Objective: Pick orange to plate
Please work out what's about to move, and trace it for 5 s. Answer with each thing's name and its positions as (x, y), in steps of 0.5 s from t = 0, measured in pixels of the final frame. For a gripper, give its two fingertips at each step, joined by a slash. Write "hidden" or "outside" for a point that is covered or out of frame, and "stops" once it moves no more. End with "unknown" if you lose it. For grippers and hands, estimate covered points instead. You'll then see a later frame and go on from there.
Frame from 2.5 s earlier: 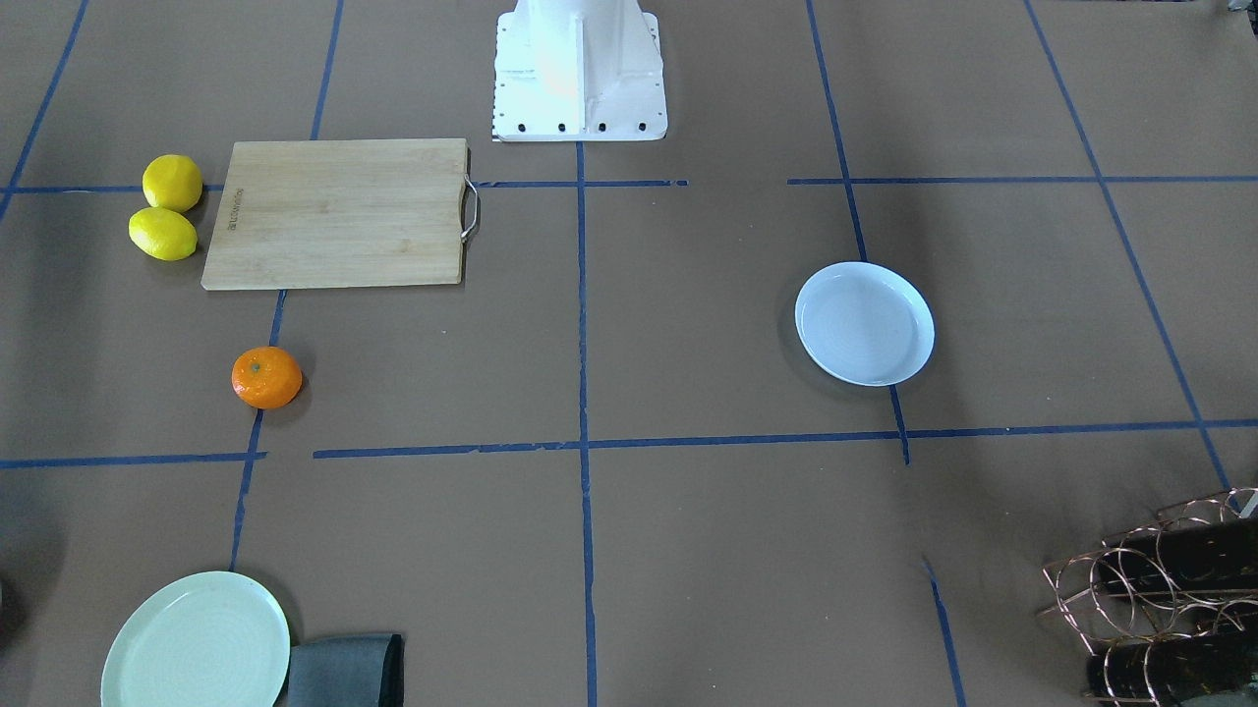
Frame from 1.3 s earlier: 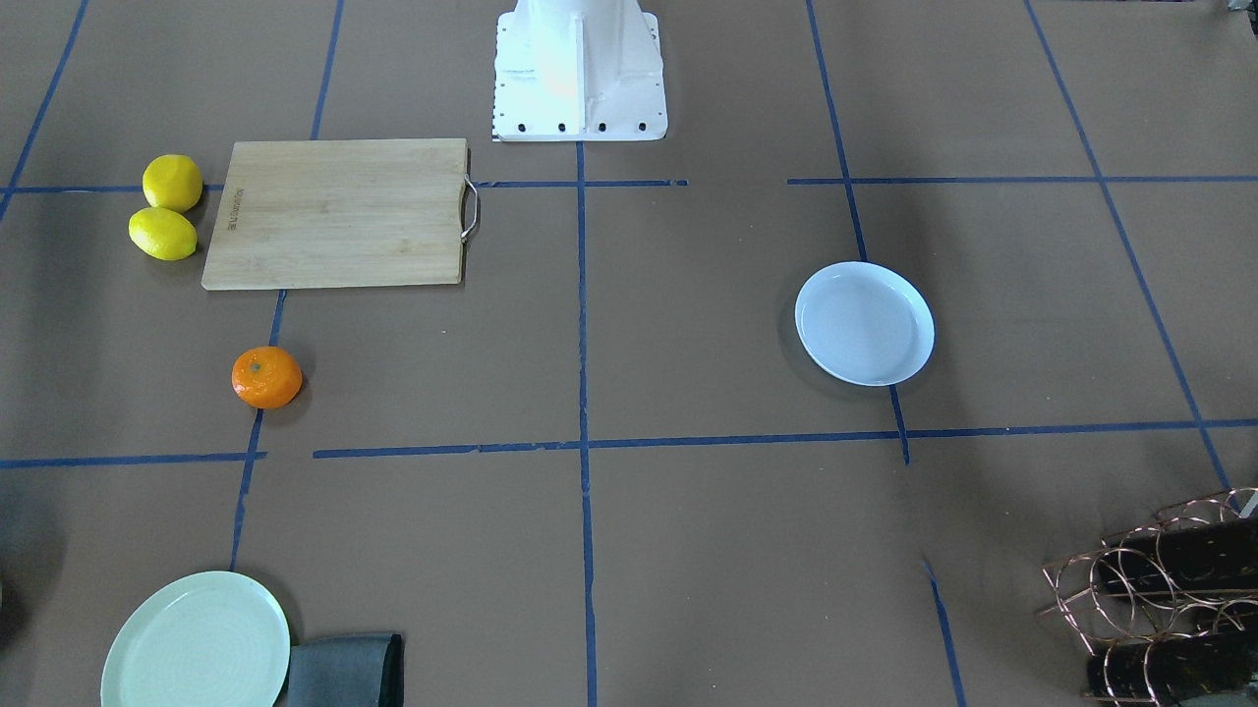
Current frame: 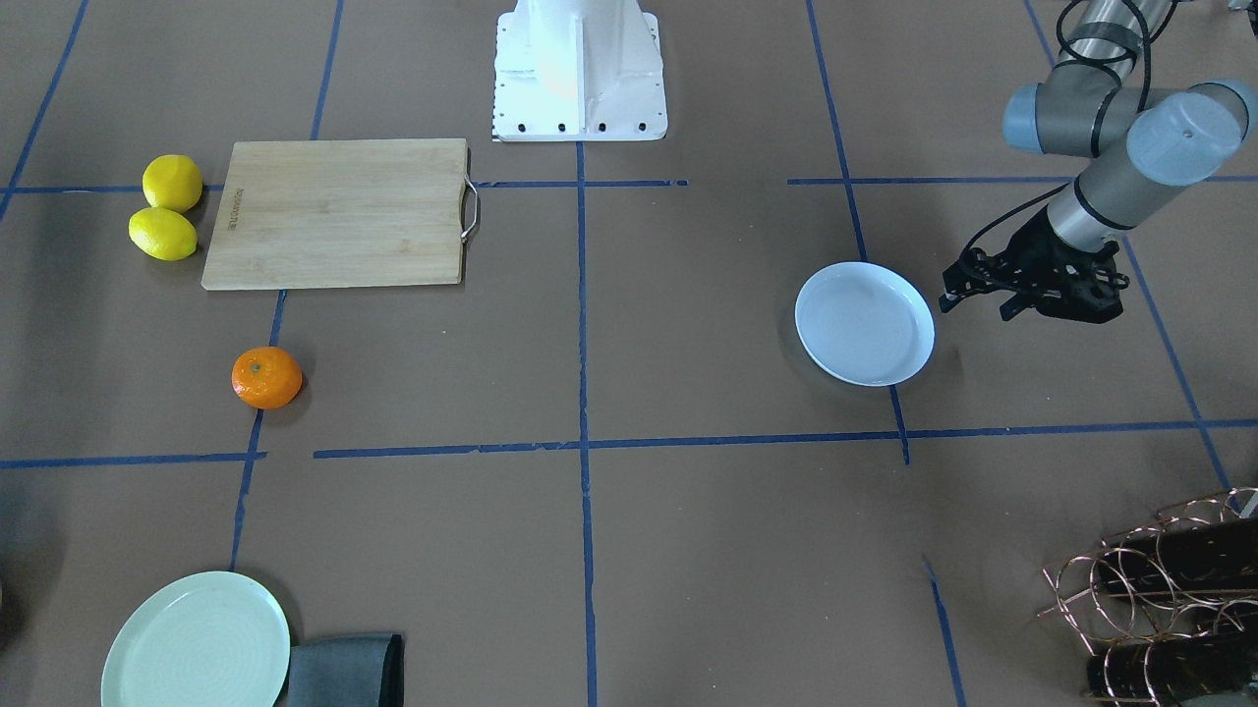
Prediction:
pale blue plate: (865, 324) (865, 324) (865, 324) (863, 323) (795, 326) (708, 328) (607, 307) (592, 310) (578, 313) stops
robot's left gripper: (999, 315)/(943, 307) (965, 323)/(913, 315) (953, 329)/(905, 322) (929, 332)/(907, 328) (898, 334)/(895, 333) (779, 335)/(776, 335) (664, 306)/(662, 306) (641, 304)/(639, 304) (641, 311)/(636, 310) (678, 305)/(631, 298) (694, 297)/(637, 287)
robot's right gripper: outside outside outside outside outside outside outside outside (7, 305)/outside (144, 331)/(68, 359) (266, 354)/(188, 374)

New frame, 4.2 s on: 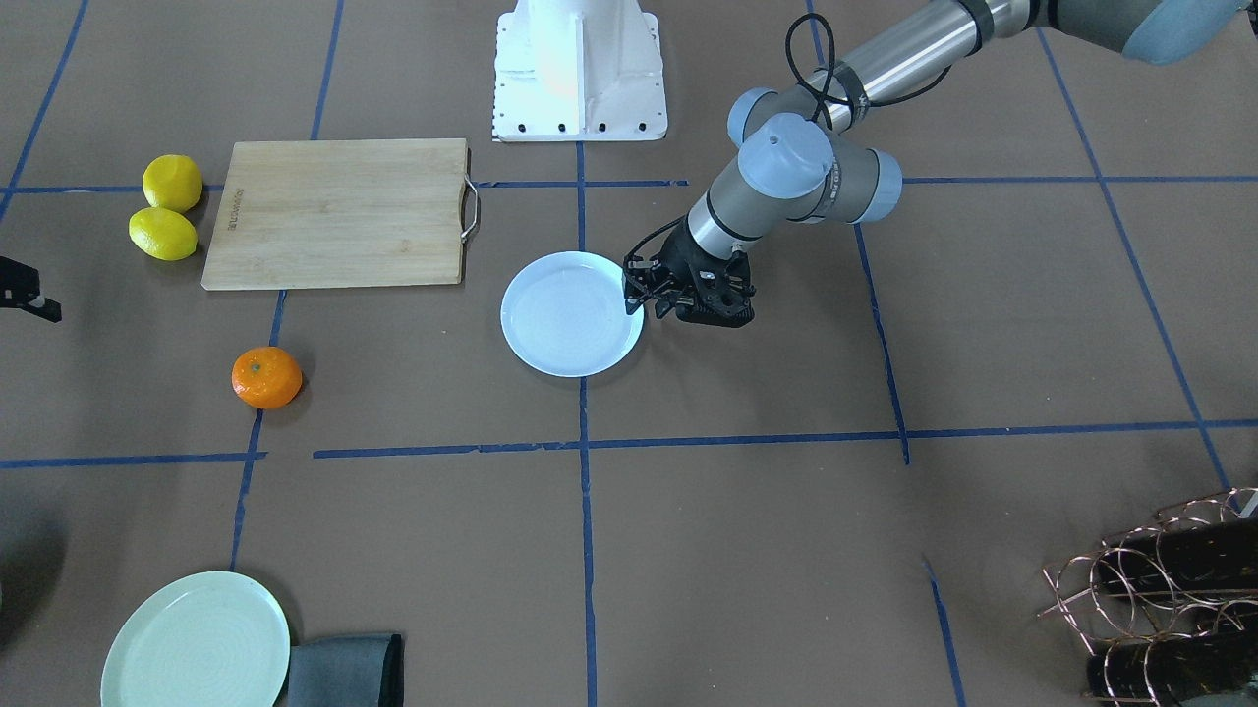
orange: (267, 377) (267, 377) (267, 377) (267, 377) (269, 378) (276, 377) (295, 373) (389, 351) (468, 332) (547, 314) (571, 310)
robot's left gripper: (651, 312)/(631, 309) (692, 300)/(636, 290) (693, 297)/(637, 286) (695, 299)/(638, 288) (697, 300)/(639, 290) (697, 300)/(639, 290) (694, 297)/(636, 285) (728, 276)/(669, 259) (761, 274)/(702, 256) stops
robot's right gripper: (55, 316)/outside (207, 343)/(130, 367) (286, 358)/(208, 377) (298, 361)/(221, 380) (301, 367)/(225, 384) (308, 377)/(234, 396) (311, 380)/(252, 394) (421, 355)/(363, 366) (568, 326)/(513, 330) (597, 315)/(545, 317) (596, 320)/(544, 322)

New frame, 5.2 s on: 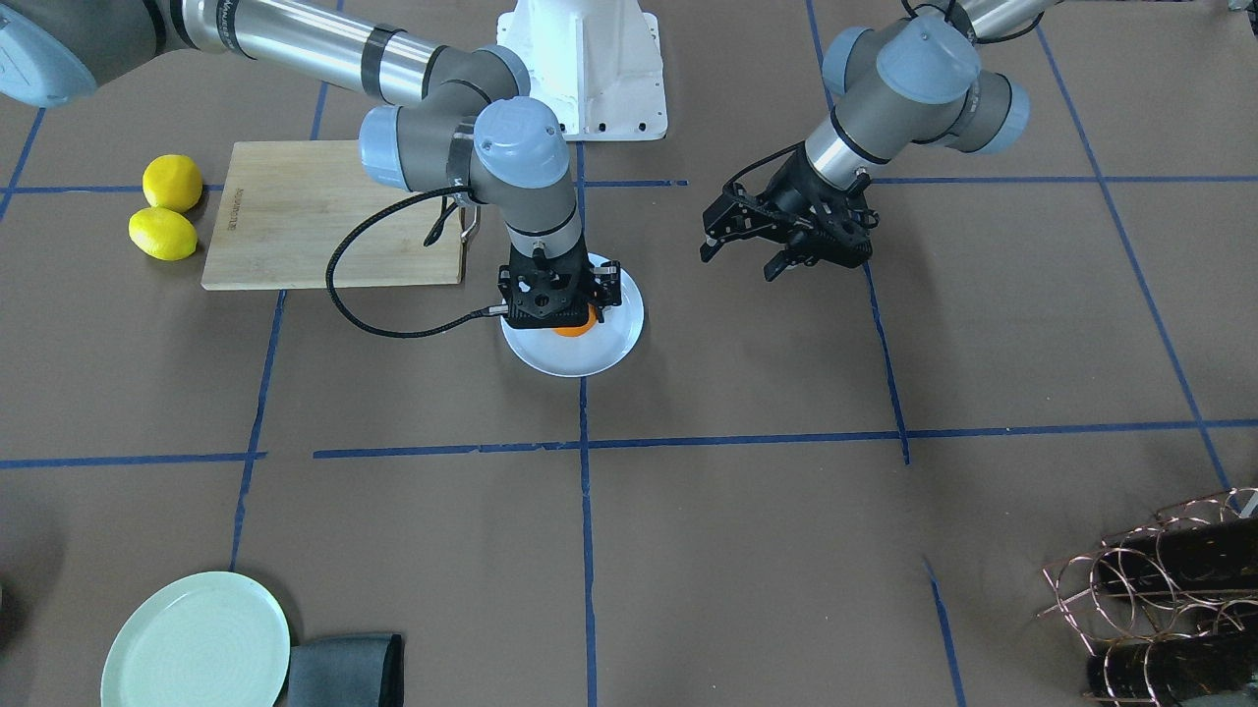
robot's left gripper: (762, 276)/(704, 257) (763, 274)/(704, 256) (815, 279)/(754, 256) (1060, 328)/(987, 294) outside outside outside outside outside outside outside
robot's right gripper: (598, 319)/(545, 321) (608, 313)/(542, 316) (561, 285)/(490, 290) (350, 314)/(272, 325) (91, 328)/outside outside outside outside outside outside outside

